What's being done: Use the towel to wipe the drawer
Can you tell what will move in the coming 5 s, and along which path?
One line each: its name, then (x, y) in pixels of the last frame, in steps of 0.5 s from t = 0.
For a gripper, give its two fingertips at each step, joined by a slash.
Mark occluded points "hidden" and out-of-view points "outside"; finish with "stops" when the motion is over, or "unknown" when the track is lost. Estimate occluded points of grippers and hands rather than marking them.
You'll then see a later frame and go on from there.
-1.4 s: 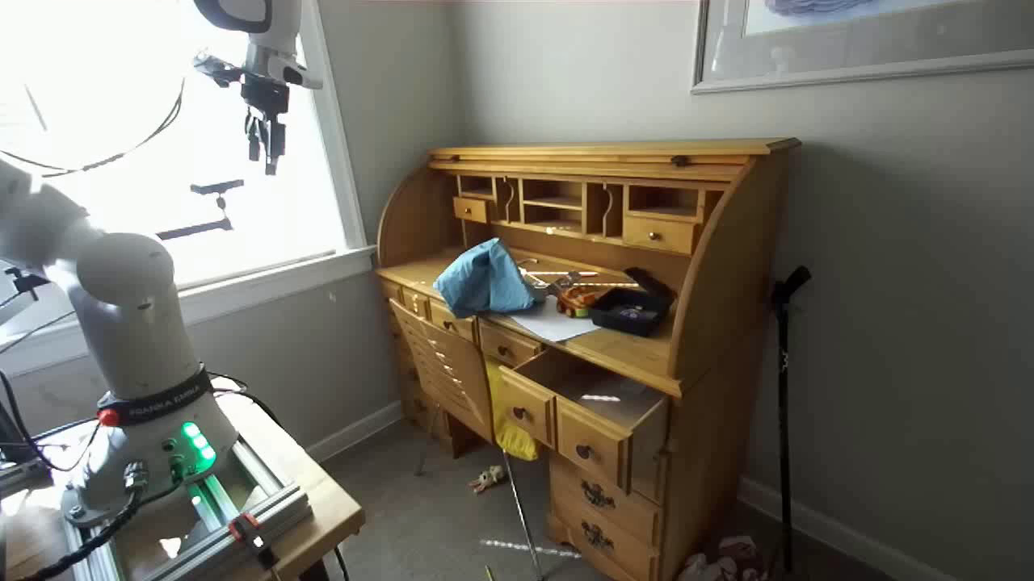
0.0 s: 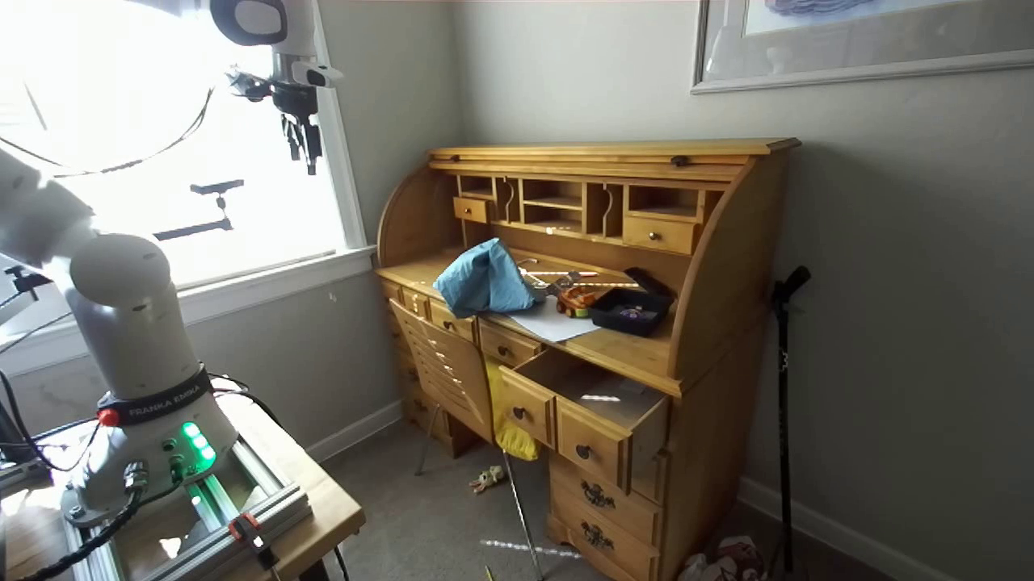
gripper: (315, 176)/(301, 163) (363, 184)/(349, 172) (370, 184)/(355, 171) (422, 185)/(408, 173) (460, 209)/(447, 202) (478, 232)/(466, 225) (492, 250)/(482, 242) (486, 268)/(480, 256) (491, 274)/(486, 262) (493, 296)/(488, 286) (494, 291)/(492, 287)

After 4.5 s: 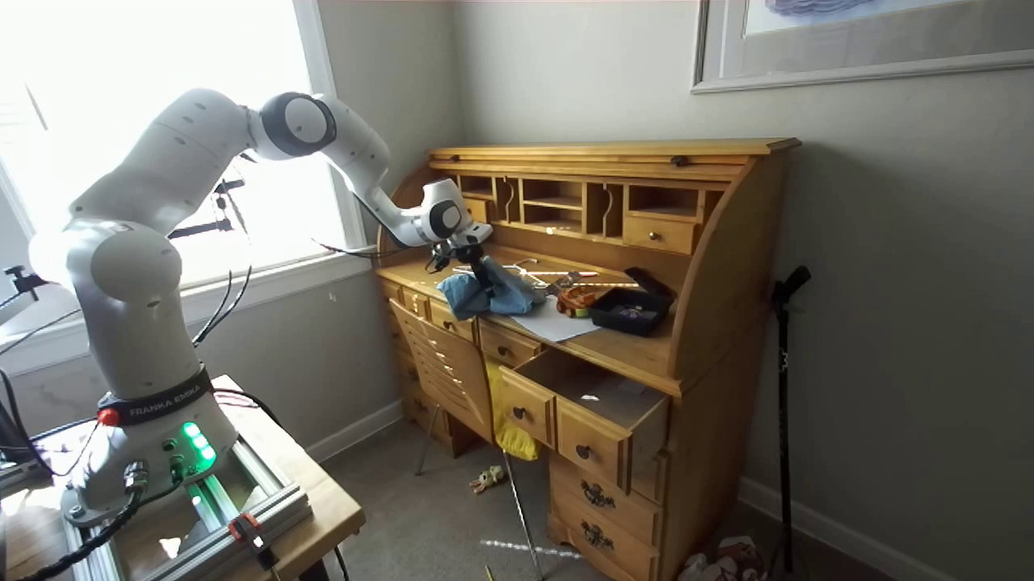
blue towel: (488, 290) (490, 290) (492, 283) (500, 268) (518, 258) (524, 258) (506, 278) (509, 301) (516, 327) (521, 350) (525, 365)
gripper: (493, 296)/(488, 285) (494, 291)/(491, 287) (497, 283)/(497, 283) (509, 242)/(509, 240) (530, 215)/(530, 214) (514, 237)/(515, 236) (499, 252)/(500, 250) (507, 270)/(509, 269) (529, 306)/(531, 305) (531, 338)/(534, 337) (543, 365)/(546, 364)

